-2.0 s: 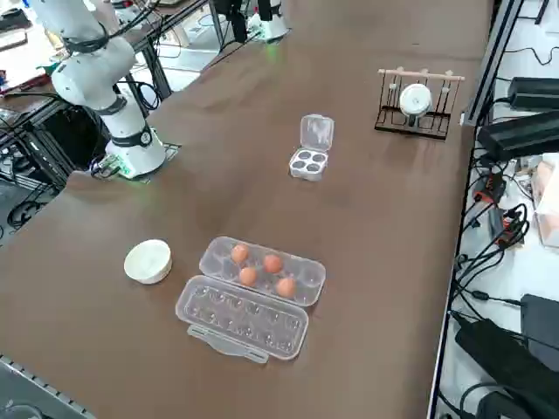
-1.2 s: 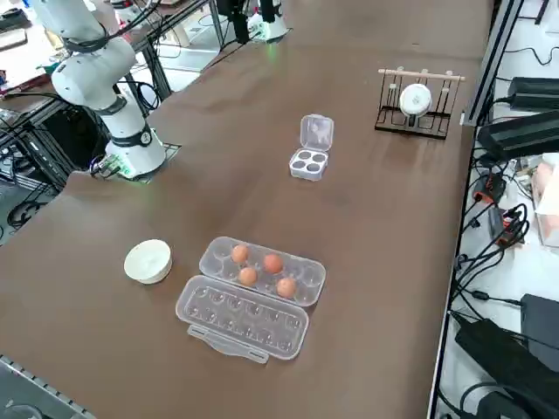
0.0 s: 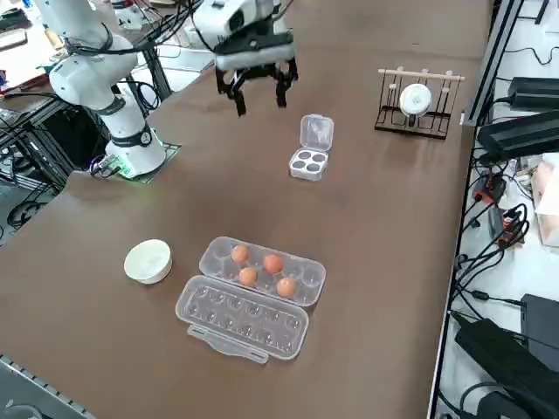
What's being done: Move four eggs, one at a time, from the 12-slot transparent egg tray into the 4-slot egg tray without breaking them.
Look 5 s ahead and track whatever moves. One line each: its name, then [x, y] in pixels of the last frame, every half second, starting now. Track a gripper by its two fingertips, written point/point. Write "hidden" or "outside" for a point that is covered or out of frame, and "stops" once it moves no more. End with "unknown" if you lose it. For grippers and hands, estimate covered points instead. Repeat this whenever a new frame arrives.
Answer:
gripper: [241, 114]/[283, 106] [235, 159]/[273, 162] [232, 192]/[266, 199] [233, 209]/[264, 220] [233, 225]/[262, 236] [230, 234]/[259, 246] [226, 241]/[254, 254] [225, 246]/[252, 259] [225, 247]/[251, 260] stops

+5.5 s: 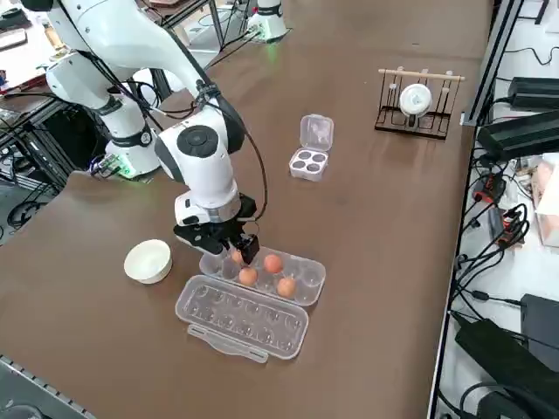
brown egg: [238, 254] [238, 254] [238, 253] [238, 251] [251, 228] [275, 185] [299, 142] [308, 136] [311, 137] [308, 145] [307, 148]
gripper: [226, 251]/[248, 262] [228, 250]/[249, 261] [229, 250]/[248, 261] [231, 251]/[247, 260] [231, 234]/[248, 243] [257, 187]/[276, 193] [290, 142]/[309, 146] [307, 130]/[324, 132] [303, 140]/[319, 141] [301, 146]/[317, 147] [301, 147]/[317, 149]

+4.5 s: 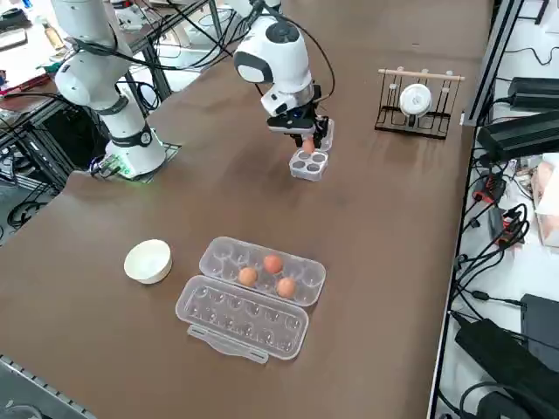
gripper: [301, 146]/[317, 147] [301, 147]/[317, 149] [299, 149]/[314, 151] [295, 149]/[314, 152] [296, 140]/[324, 142] [285, 160]/[318, 157] [258, 205]/[293, 205] [246, 240]/[281, 242] [249, 258]/[284, 261] [254, 260]/[288, 267] [258, 261]/[290, 269]

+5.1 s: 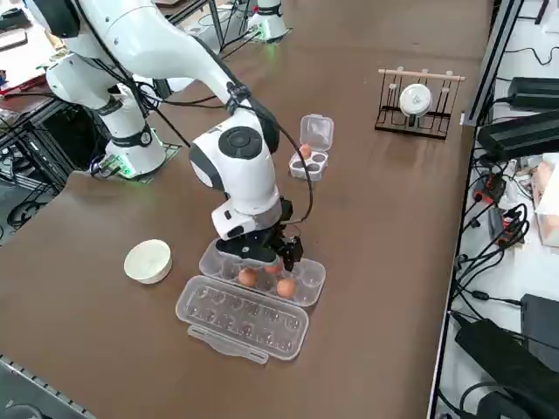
reddish-brown egg: [273, 264] [273, 264] [273, 264] [272, 253] [272, 242] [289, 208] [313, 166] [324, 146] [321, 149] [319, 152] [318, 154]
gripper: [258, 261]/[290, 269] [258, 263]/[288, 270] [263, 266]/[283, 271] [264, 265]/[283, 270] [263, 247]/[284, 252] [276, 195]/[297, 199] [309, 157]/[328, 161] [319, 139]/[337, 143] [317, 142]/[333, 146] [312, 148]/[328, 152] [316, 150]/[321, 152]

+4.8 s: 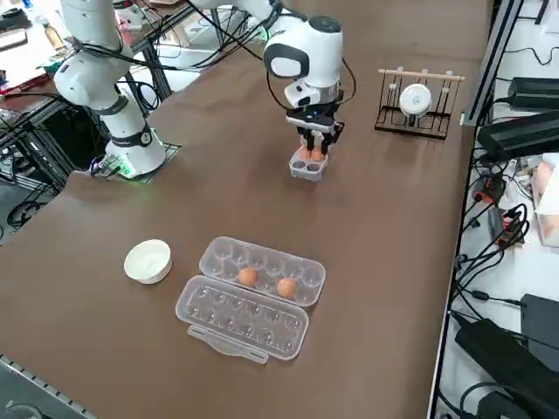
gripper: [312, 149]/[324, 153] [313, 149]/[325, 152] [304, 146]/[334, 152] [277, 183]/[312, 186] [253, 237]/[291, 239] [262, 271]/[299, 274] [266, 284]/[303, 287] [270, 281]/[306, 286] [272, 281]/[306, 288] [274, 284]/[307, 290] [277, 287]/[299, 291]

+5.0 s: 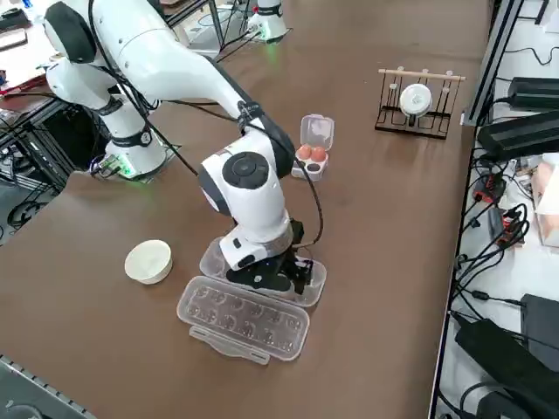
brown egg: hidden hidden hidden [301, 180] [305, 167] [303, 160] [301, 155] [298, 157] [297, 159] stops
gripper: [277, 287]/[299, 291] [279, 270]/[302, 273] [275, 214]/[298, 218] [293, 178]/[312, 183] [298, 164]/[315, 169] [299, 155]/[315, 160] [294, 152]/[310, 157] [290, 154]/[306, 160] [290, 156]/[307, 161] [287, 152]/[313, 161] [279, 144]/[309, 152]

